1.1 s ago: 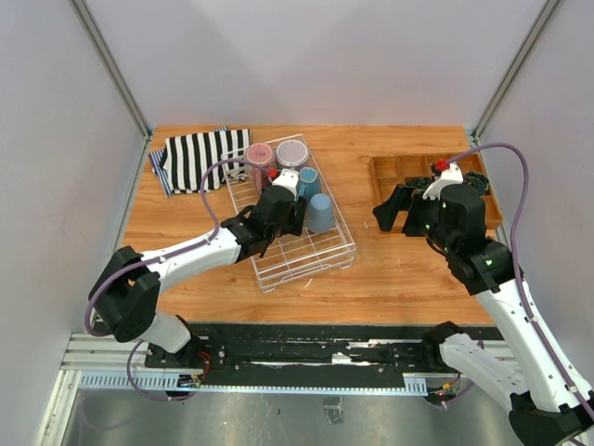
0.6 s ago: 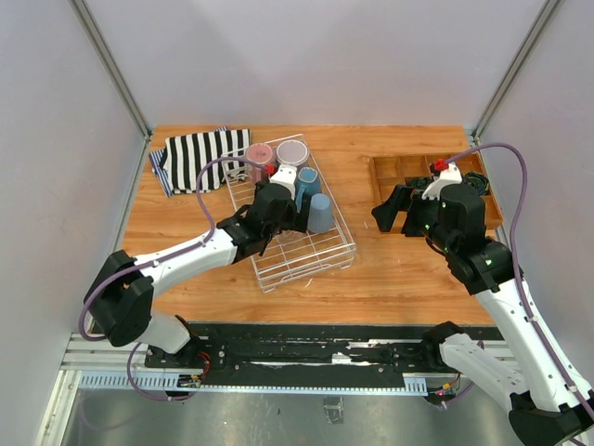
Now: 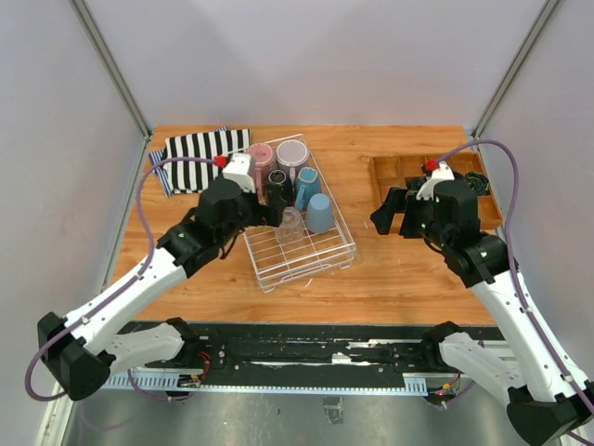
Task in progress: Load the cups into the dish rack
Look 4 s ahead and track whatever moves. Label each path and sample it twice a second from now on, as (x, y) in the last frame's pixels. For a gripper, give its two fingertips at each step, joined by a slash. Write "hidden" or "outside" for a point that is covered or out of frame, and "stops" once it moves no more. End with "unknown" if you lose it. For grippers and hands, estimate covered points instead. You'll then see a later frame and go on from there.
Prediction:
robot's left gripper: (250, 196)/(284, 201) (178, 199)/(209, 189) (176, 232)/(205, 225) (178, 220)/(208, 216) stops
robot's right gripper: (373, 215)/(407, 215) (365, 222)/(396, 219) (359, 225)/(389, 219) (363, 229)/(393, 222) (397, 218)/(431, 215) (401, 246)/(432, 242) (399, 233)/(429, 229) (402, 229)/(434, 226) unknown

